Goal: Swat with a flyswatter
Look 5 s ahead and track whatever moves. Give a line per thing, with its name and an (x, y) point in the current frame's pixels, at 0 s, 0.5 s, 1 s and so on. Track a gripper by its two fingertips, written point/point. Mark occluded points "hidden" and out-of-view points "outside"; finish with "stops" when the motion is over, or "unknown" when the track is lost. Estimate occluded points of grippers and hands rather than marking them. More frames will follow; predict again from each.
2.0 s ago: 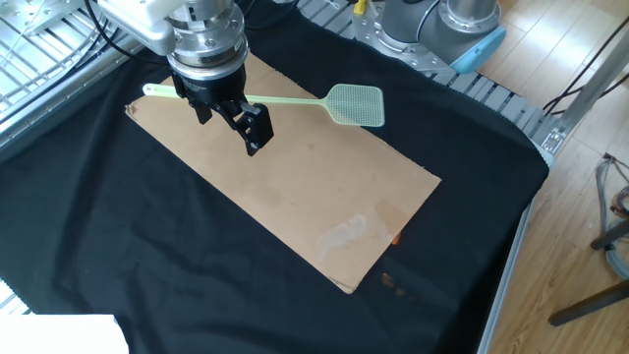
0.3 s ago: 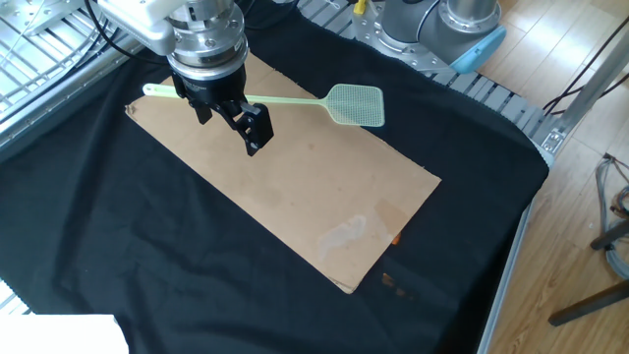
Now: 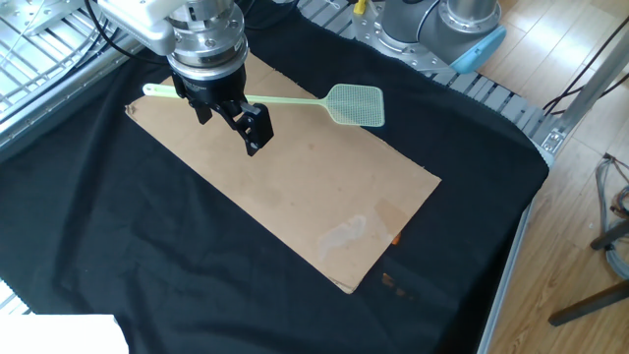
gripper: (252, 146)/(209, 118) (252, 146)/(209, 118) (232, 137)/(231, 137) (235, 133)/(233, 132) (237, 136)/(236, 135) (241, 153)/(240, 152) (248, 172)/(247, 171) (252, 178)/(251, 177) (249, 165)/(248, 164) (253, 146)/(250, 144) (255, 172)/(241, 168)

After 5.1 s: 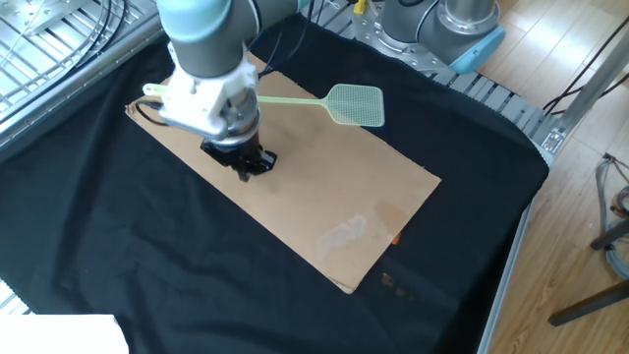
gripper: (251, 176)/(243, 174) (243, 176)/(242, 175) (241, 177)/(240, 176) (236, 179)/(235, 178) (238, 180)/(224, 177) (214, 145)/(200, 141) (204, 114)/(189, 108) (202, 98)/(186, 89) (199, 111)/(183, 100) (192, 112)/(182, 100) (194, 108)/(183, 91)

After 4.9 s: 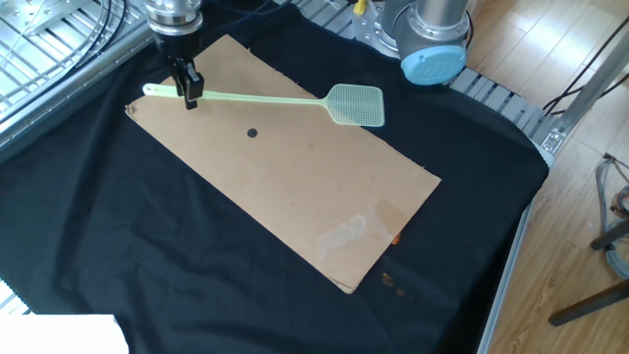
gripper: (192, 109)/(183, 96) (195, 105)/(185, 90) (196, 104)/(190, 90) (192, 106)/(187, 92) (196, 102)/(190, 87) (198, 100)/(191, 81) (196, 104)/(189, 83) (191, 110)/(184, 90) (189, 111)/(182, 91) (186, 105)/(179, 84) (188, 102)/(181, 81)

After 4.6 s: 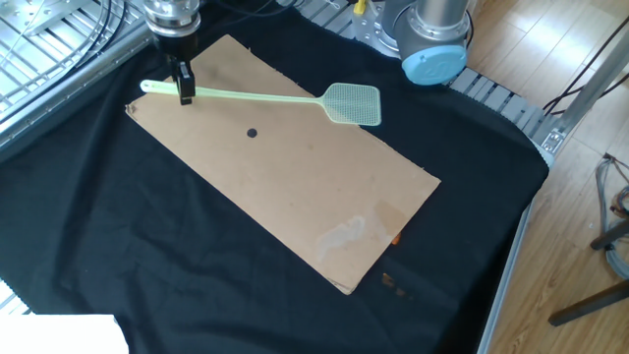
light green flyswatter: (264, 97) (264, 97) (264, 97) (263, 96) (261, 96) (259, 94) (246, 67) (224, 50) (222, 52) (220, 52) (223, 57)
brown cardboard sheet with black dot: (283, 163) (284, 162) (286, 161) (287, 157) (290, 151) (292, 147) (290, 147) (286, 151) stops
gripper: (186, 105)/(179, 84) (188, 102)/(181, 81) (192, 105)/(186, 85) (189, 108)/(183, 89) (188, 110)/(182, 94) (195, 107)/(177, 96) (196, 103)/(178, 97) (190, 99)/(187, 98) (187, 98)/(186, 98) (184, 98)/(184, 98) (185, 106)/(184, 106)

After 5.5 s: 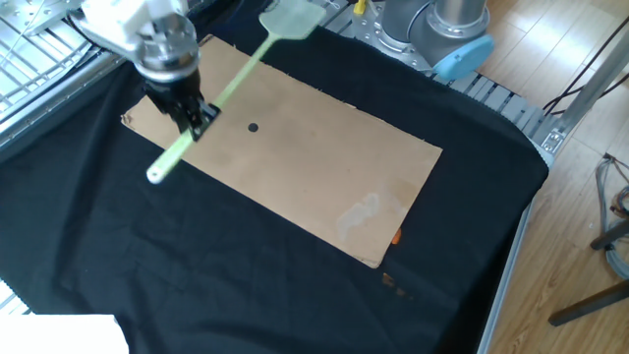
light green flyswatter: (240, 77) (245, 94) (248, 99) (253, 94) (247, 96) (247, 93) (243, 99) (243, 103) (244, 106) (245, 109) (244, 123)
gripper: (193, 134)/(192, 133) (200, 153)/(199, 152) (203, 152)/(202, 151) (207, 152)/(207, 152) (202, 158)/(202, 158) (206, 148)/(206, 148) (203, 151)/(203, 151) (205, 148)/(205, 148) (209, 133)/(208, 132) (207, 158)/(207, 158) (207, 182)/(206, 182)

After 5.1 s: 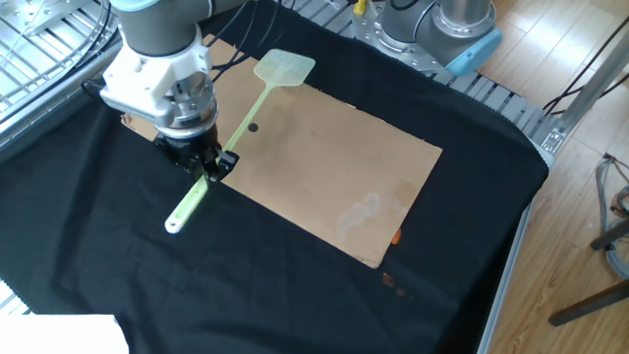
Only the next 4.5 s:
light green flyswatter: (244, 126) (244, 129) (243, 135) (237, 152) (229, 164) (232, 176) (228, 191) (222, 201) (219, 210) (219, 216)
gripper: (207, 181)/(206, 181) (205, 182)/(205, 181) (206, 192)/(205, 192) (202, 216)/(201, 216) (198, 230)/(197, 230) (199, 248)/(198, 248) (193, 263)/(192, 263) (187, 281)/(186, 281) (186, 288)/(185, 288) (186, 295)/(185, 295)

